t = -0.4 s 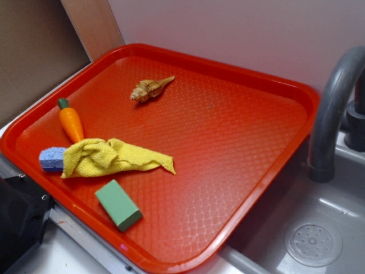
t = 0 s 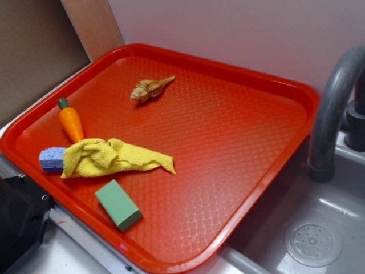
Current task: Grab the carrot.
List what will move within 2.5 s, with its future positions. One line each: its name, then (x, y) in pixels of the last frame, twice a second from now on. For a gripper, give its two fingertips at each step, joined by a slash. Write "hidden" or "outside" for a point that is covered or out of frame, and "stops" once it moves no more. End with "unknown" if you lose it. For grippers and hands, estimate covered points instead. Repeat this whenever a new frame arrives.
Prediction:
orange toy carrot: (71, 122) (71, 122) (71, 122) (71, 122) (71, 122) (79, 119)
robot's right gripper: outside (27, 34)/(73, 28) (51, 63)/(95, 47) (50, 98)/(92, 85) (55, 121)/(93, 108) (71, 126)/(100, 115)

